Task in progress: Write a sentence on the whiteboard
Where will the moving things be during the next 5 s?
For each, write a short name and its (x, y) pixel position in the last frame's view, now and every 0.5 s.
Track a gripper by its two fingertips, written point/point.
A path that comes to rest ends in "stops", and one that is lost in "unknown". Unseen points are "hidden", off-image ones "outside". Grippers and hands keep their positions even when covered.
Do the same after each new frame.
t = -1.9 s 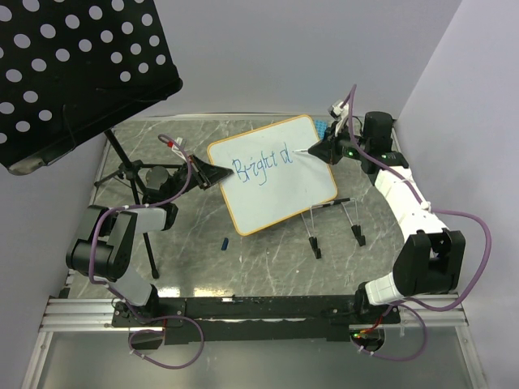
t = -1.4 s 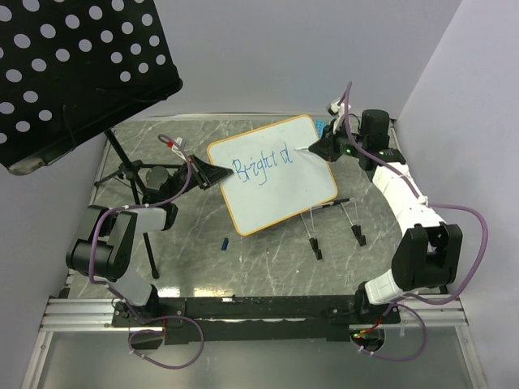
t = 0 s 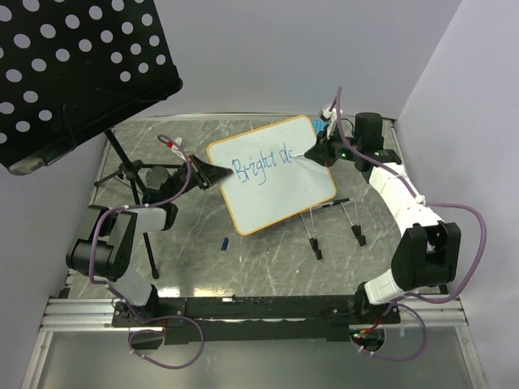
robot's right gripper: (305, 154)/(306, 153) (306, 150)/(308, 149) (307, 147)/(309, 146) (307, 152)/(308, 151) (310, 156)/(312, 155) (311, 145)/(313, 144) (310, 147)/(312, 146) (311, 155)/(312, 154) (314, 148)/(316, 147) (313, 146)/(315, 144) (312, 153)/(314, 152)

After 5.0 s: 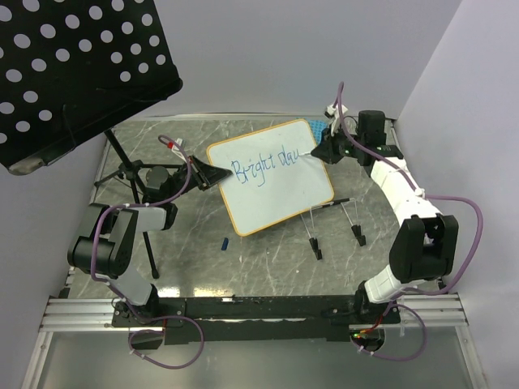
white marker with blue tip: (315, 152) (312, 162) (314, 156) (321, 147) (321, 145) (321, 145) (319, 148) (320, 150) (321, 154) (316, 159) (300, 167)
robot's right gripper: (312, 152)/(314, 151) (311, 164)/(312, 163) (306, 155)/(307, 154) (319, 146)/(321, 145) (319, 144)/(321, 143) (318, 144)/(320, 143) (316, 147)/(318, 147) (318, 149)/(319, 148) (319, 153)/(321, 152) (314, 160)/(316, 159) (303, 156)/(304, 154)

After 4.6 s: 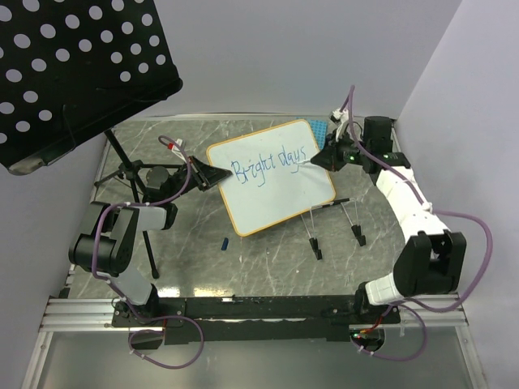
yellow-framed whiteboard: (271, 177) (271, 177) (269, 173) (268, 175) (267, 177) (265, 174) stops
white marker with blue tip: (314, 160) (295, 169) (283, 187) (284, 188) (286, 190) (285, 190) (283, 189) (280, 188) (281, 194) (283, 192) (281, 186)
robot's right gripper: (312, 159)/(313, 158) (293, 168)/(294, 166) (282, 187)/(283, 184) (284, 188)/(284, 186) (285, 189)/(286, 187) (282, 189)/(283, 187) (281, 189)/(282, 187) (277, 187)/(277, 185) (278, 196)/(279, 193) (281, 191)/(282, 189) (278, 186)/(279, 184)

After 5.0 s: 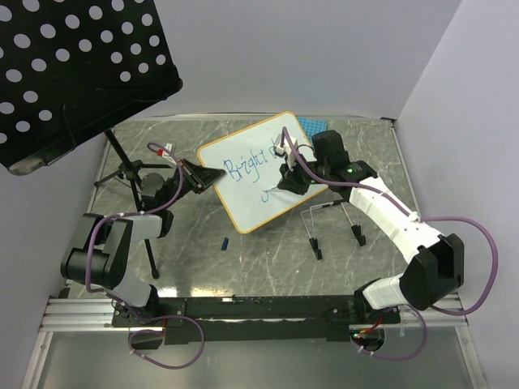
white marker with blue tip: (281, 186) (283, 189) (286, 186) (288, 177) (287, 174) (286, 174) (286, 175) (285, 176) (287, 182) (289, 192) (289, 192)
robot's right gripper: (278, 186)/(279, 183) (280, 190)/(281, 188) (286, 184)/(287, 181) (287, 176)/(288, 173) (285, 174)/(286, 171) (284, 174)/(285, 172) (283, 175)/(284, 173) (283, 175)/(284, 173) (284, 181)/(285, 179) (287, 191)/(288, 189) (286, 193)/(287, 191)

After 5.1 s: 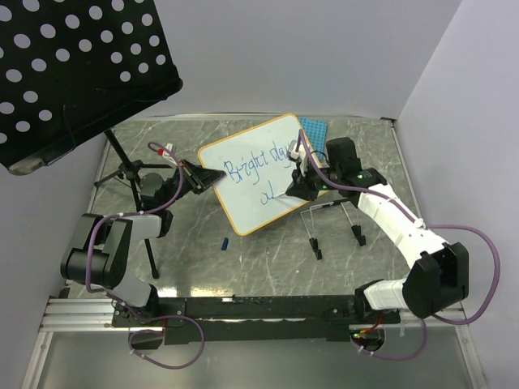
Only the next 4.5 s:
robot's right gripper: (286, 192)/(287, 190) (286, 186)/(287, 184) (286, 186)/(288, 184) (288, 191)/(288, 189) (289, 194)/(290, 192) (292, 187)/(293, 185) (293, 182)/(294, 180) stops

